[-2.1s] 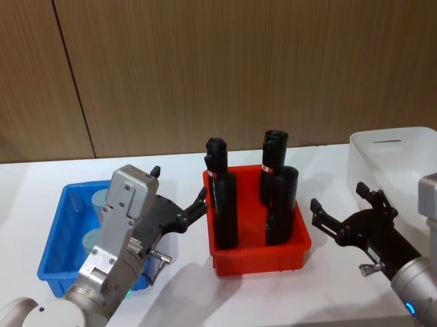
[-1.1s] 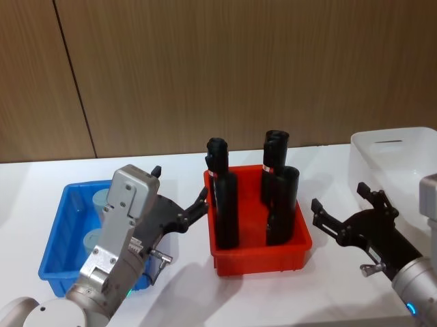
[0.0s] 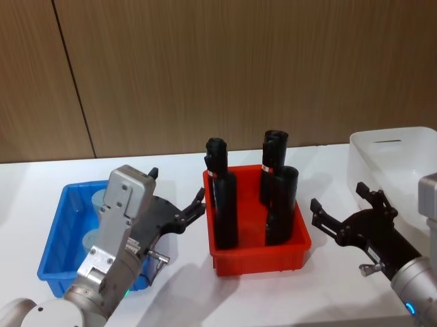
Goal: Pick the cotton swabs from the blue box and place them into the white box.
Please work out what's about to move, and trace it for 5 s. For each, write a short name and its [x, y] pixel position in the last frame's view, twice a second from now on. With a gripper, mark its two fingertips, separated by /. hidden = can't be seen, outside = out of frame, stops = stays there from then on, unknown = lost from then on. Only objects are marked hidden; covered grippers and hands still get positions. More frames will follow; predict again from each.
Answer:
robot's left gripper: [155, 176]/[199, 195] [125, 183]/[168, 196] [90, 190]/[132, 196] [81, 204]/[122, 206] [86, 217]/[126, 217] [88, 231]/[128, 231] [77, 238]/[118, 239] [74, 234]/[116, 236] [69, 236]/[111, 238] [66, 238]/[107, 240] [75, 237]/[115, 239]

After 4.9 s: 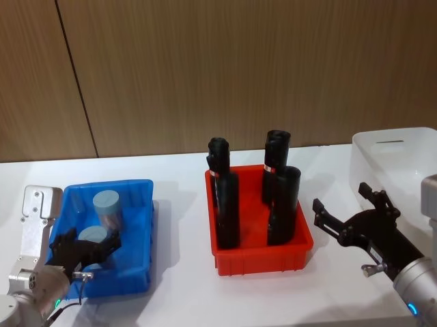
cotton swab jar with blue lid: [98, 249] [95, 249] [95, 249] [94, 246] [105, 222] [129, 198] [163, 175] [201, 162] [241, 155] [269, 151] [277, 149]
robot's left gripper: [73, 236]/[113, 239] [76, 239]/[116, 240] [74, 240]/[110, 240] [76, 234]/[103, 235] [84, 213]/[111, 215] [111, 176]/[137, 182] [145, 152]/[170, 162] [189, 137]/[210, 150] [240, 126]/[258, 140] [264, 121]/[281, 136] [271, 120]/[287, 135]
robot's right gripper: [314, 201]/[358, 185] [314, 201]/[358, 185] [314, 201]/[358, 185] [314, 201]/[358, 185] [314, 201]/[358, 185] [314, 201]/[358, 185] [314, 201]/[358, 185] [314, 201]/[358, 185] [314, 201]/[358, 185] [312, 201]/[356, 185] [303, 197]/[345, 177]

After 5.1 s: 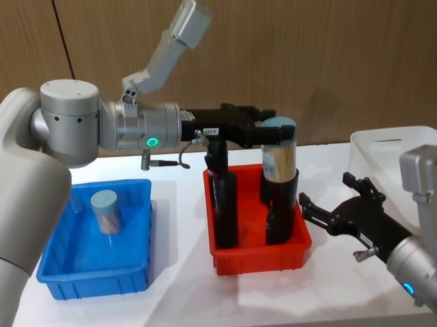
cotton swab jar with blue lid: [279, 149] [280, 149] [281, 149] [281, 149] [280, 149] [280, 149] [281, 149] [286, 145] [288, 142] [299, 142] [329, 144]
robot's right gripper: [301, 195]/[342, 175] [290, 186]/[331, 166] [274, 184]/[313, 164] [263, 182]/[301, 161] [259, 175]/[298, 154] [259, 167]/[297, 146] [259, 161]/[296, 142] [265, 153]/[291, 140] [267, 150]/[293, 137] [267, 150]/[293, 137] [290, 155]/[316, 146]

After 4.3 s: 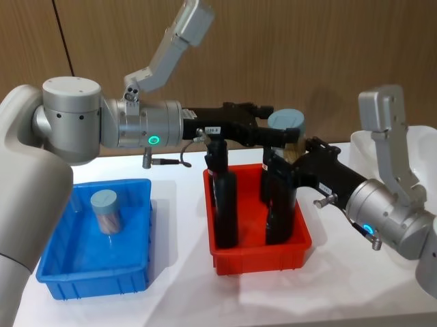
cotton swab jar with blue lid: [287, 141] [317, 143] [347, 146] [391, 148] [421, 190] [430, 232] [430, 232] [430, 232] hidden hidden [430, 232]
robot's left gripper: [269, 116]/[293, 138] [269, 116]/[293, 138] [269, 116]/[293, 138] [269, 116]/[293, 138] [269, 116]/[293, 138] [269, 116]/[293, 138] [269, 116]/[293, 138] [269, 116]/[293, 138] [257, 125]/[283, 149] [235, 138]/[265, 163] [215, 148]/[248, 174]
robot's right gripper: [267, 149]/[293, 136] [277, 153]/[303, 142] [318, 154]/[345, 147] [375, 151]/[403, 147] [405, 159]/outside [411, 163]/outside [413, 162]/outside [413, 162]/outside [389, 169]/[433, 163] [347, 186]/[390, 174] [315, 201]/[359, 185]

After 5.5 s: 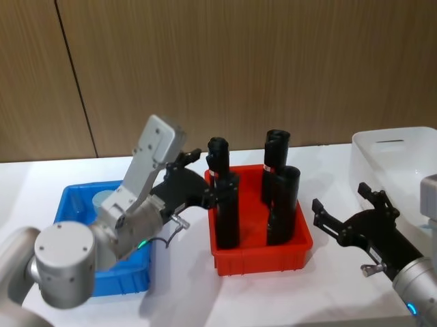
robot's left gripper: [195, 158]/[232, 182] [173, 167]/[214, 189] [158, 174]/[202, 194] stops
robot's right gripper: [314, 201]/[358, 185] [314, 201]/[358, 185] [314, 201]/[358, 185] [314, 201]/[358, 185] [314, 201]/[358, 185] [312, 202]/[355, 186] [305, 198]/[343, 183] [302, 187]/[336, 173] [293, 183]/[324, 169] [283, 181]/[313, 167] [276, 180]/[305, 165]

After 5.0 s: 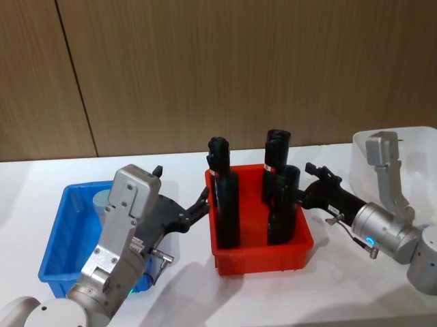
black roll of trash bags: [281, 206] [281, 206] [281, 205] [279, 202] [288, 174] [333, 136] [392, 119] [404, 143] [403, 177] [403, 189] [403, 187]
robot's right gripper: [276, 180]/[305, 165] [269, 179]/[297, 164] [266, 179]/[285, 168] [267, 173]/[280, 165] [281, 142]/[293, 135] [328, 102]/[341, 96] [386, 81]/[401, 76] [425, 86]/outside [433, 87]/outside [435, 84]/outside [435, 83]/outside

